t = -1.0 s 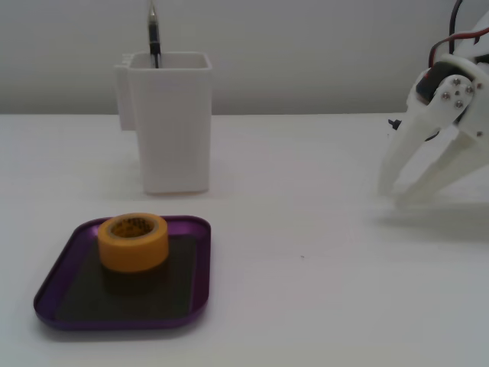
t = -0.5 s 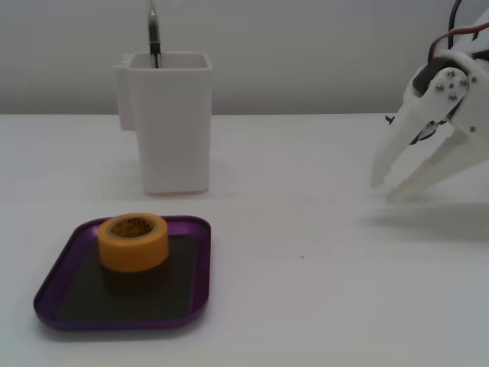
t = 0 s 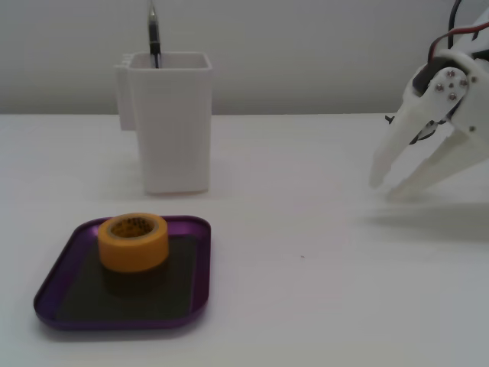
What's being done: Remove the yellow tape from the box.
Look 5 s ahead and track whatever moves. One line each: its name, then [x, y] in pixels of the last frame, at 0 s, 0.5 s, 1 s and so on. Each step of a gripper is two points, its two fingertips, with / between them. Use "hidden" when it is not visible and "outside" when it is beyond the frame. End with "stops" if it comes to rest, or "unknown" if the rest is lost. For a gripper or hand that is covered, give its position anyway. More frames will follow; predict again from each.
yellow tape roll: [133, 242] [133, 242] [133, 242] [133, 242] [133, 242] [133, 242] [133, 242] [136, 242] [138, 242] [150, 239] [224, 234]
white robot gripper: [374, 186]/[389, 198] [364, 148]/[377, 163] [319, 78]/[344, 96] [176, 153]/[252, 168] [105, 213]/[179, 224] [101, 215]/[174, 227] [107, 216]/[181, 227] [128, 232]/[199, 242] [128, 240]/[199, 251] [163, 239]/[188, 249] [236, 231]/[261, 239]

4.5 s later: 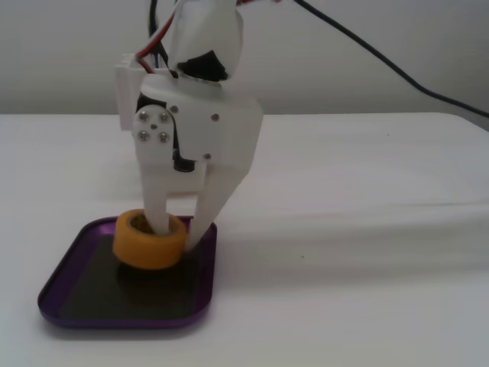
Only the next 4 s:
yellow tape roll: [150, 239] [224, 234] [298, 228] [290, 238] stops
white robot gripper: [163, 239]/[188, 249] [236, 231]/[261, 239] [309, 222]/[335, 229] [301, 213]/[335, 211] [308, 79]/[366, 99] [359, 127]/[400, 149] [377, 175]/[400, 190] [390, 196]/[400, 207] [390, 196]/[400, 207]

